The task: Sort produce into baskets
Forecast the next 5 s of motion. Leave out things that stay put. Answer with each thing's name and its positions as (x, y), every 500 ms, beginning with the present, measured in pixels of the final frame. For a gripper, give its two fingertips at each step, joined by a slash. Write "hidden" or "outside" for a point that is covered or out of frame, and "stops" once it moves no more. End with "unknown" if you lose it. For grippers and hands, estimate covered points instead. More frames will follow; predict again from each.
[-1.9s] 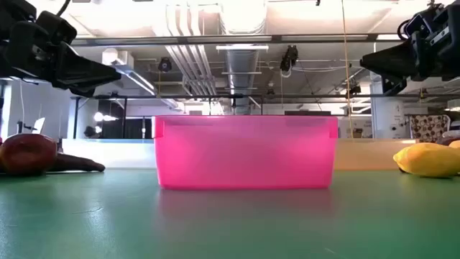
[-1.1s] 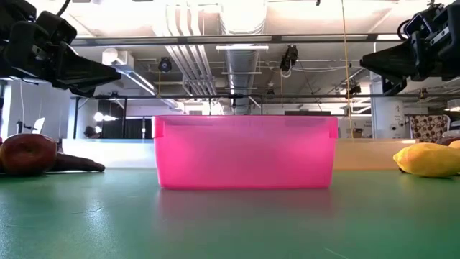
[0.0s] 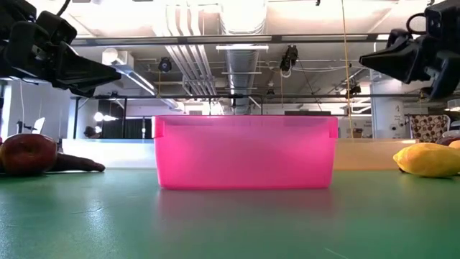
yellow lemon: (431, 160) (431, 160) (431, 160) (431, 160) (431, 160) (431, 160) (388, 159) (389, 159) (392, 159) (382, 143) (329, 115)
robot's right gripper: (360, 72)/(359, 71) (354, 48)/(354, 49) (326, 63)/(326, 66) (303, 43)/(303, 46) (411, 85)/(420, 91) (424, 147)/(443, 143) (403, 178)/(425, 173) (362, 159)/(416, 159) (370, 174)/(426, 172) (361, 140)/(386, 140) (323, 136)/(338, 135)

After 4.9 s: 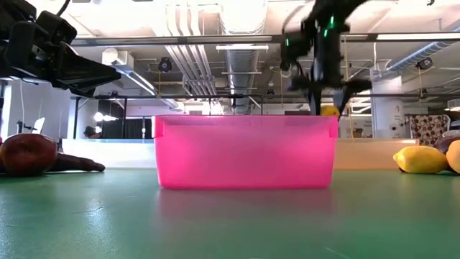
yellow lemon: (421, 160) (421, 160) (421, 160) (421, 160) (421, 160) (422, 158) (405, 146) (363, 130) hidden hidden hidden
robot's right gripper: (319, 126)/(335, 126) (312, 162)/(326, 161) (302, 153)/(323, 153) (308, 126)/(329, 125) (373, 110)/(385, 110) (433, 156)/(434, 151) (412, 170)/(415, 167) (331, 109)/(344, 112) (330, 151)/(346, 150) (316, 151)/(336, 151) (329, 98)/(354, 102)

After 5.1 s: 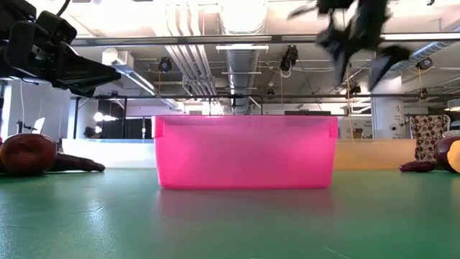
yellow lemon: (457, 156) (457, 156) (457, 156) (440, 157) (390, 117) (365, 123) (354, 135) hidden hidden hidden hidden
robot's left gripper: (119, 75)/(116, 73) (119, 76)/(116, 73) (119, 76)/(116, 74) (119, 76)/(116, 73) (119, 76)/(116, 74) (119, 76)/(116, 74) (119, 76)/(116, 73) (121, 62)/(119, 55) (120, 42)/(118, 35) (71, 66)/(69, 61) (15, 115)/(6, 112)
robot's right gripper: (342, 85)/(371, 91) (441, 122)/outside (459, 159)/outside (418, 168)/outside (380, 141)/(413, 139) (340, 121)/(358, 118) (346, 156)/(362, 154) (335, 155)/(353, 154) (311, 104)/(330, 108) (288, 37)/(306, 50) (289, 29)/(306, 42)

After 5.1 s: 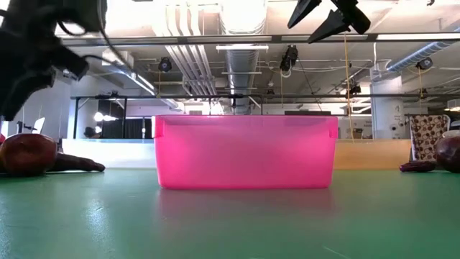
yellow lemon: hidden hidden hidden hidden hidden hidden (14, 168) (68, 167) (116, 163) (156, 163) (197, 163)
pink plastic bin: (245, 152) (245, 152) (245, 152) (245, 152) (245, 152) (245, 152) (245, 152) (245, 152) (246, 152) (253, 151) (259, 151)
dark red apple: (28, 154) (28, 154) (25, 154) (18, 154) hidden hidden hidden (12, 153) stops
robot's left gripper: (1, 119)/outside outside outside outside outside (3, 165)/outside (78, 201)/outside (186, 169)/(119, 224) (112, 87)/(43, 92) (84, 180)/(43, 196) (170, 177)/(172, 190)
robot's right gripper: (289, 29)/(306, 42) (289, 27)/(306, 41) (288, 27)/(305, 42) (291, 30)/(307, 44) (302, 32)/(314, 47) (329, 4)/(329, 27) outside/(361, 14) outside/(447, 70) (433, 41)/(419, 86) (353, 85)/(335, 116) (304, 120)/(297, 127)

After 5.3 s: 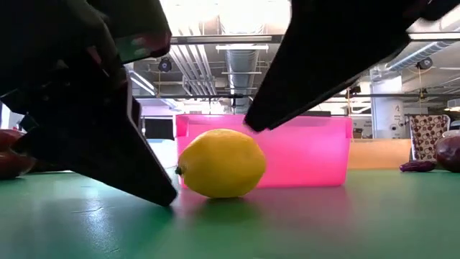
yellow lemon: (221, 163) (201, 163) (152, 165) (183, 170) (209, 131) (261, 48) (323, 48) (360, 104) (359, 133) hidden hidden
robot's left gripper: (165, 187)/(167, 200) (132, 189)/(131, 200) (116, 179)/(108, 193) (157, 165)/(148, 176) (166, 162)/(157, 173) (77, 107)/(48, 105) (60, 97)/(41, 80) (93, 104)/(94, 90) (88, 109)/(96, 94) (78, 108)/(85, 93) outside
robot's right gripper: (251, 129)/(264, 128) (192, 130)/(216, 127) (194, 88)/(214, 106) (152, 160)/(210, 171) (150, 178)/(195, 182) outside (328, 75)/(341, 73) (359, 117)/(371, 111) (357, 144)/(371, 140) (356, 157)/(372, 152) (331, 135)/(351, 127)

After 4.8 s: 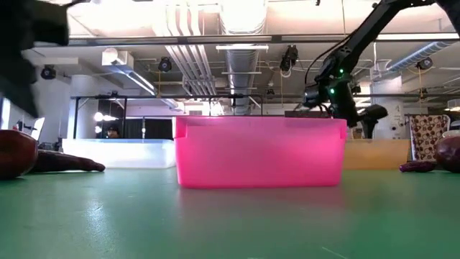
yellow lemon: hidden hidden hidden hidden hidden hidden hidden hidden (214, 53) (226, 81) (246, 126)
robot's left gripper: (32, 116)/(27, 101) outside outside outside outside outside outside outside (180, 64)/(169, 40) (263, 139)/(281, 110) (245, 169)/(266, 181)
robot's right gripper: (347, 149)/(368, 142) (293, 97)/(312, 94) (272, 56)/(296, 62) (267, 48)/(292, 55) (267, 48)/(291, 56) (267, 50)/(291, 58) (267, 50)/(290, 58) (248, 30)/(268, 45) outside/(314, 13) (445, 45)/(395, 89) (379, 107)/(359, 121)

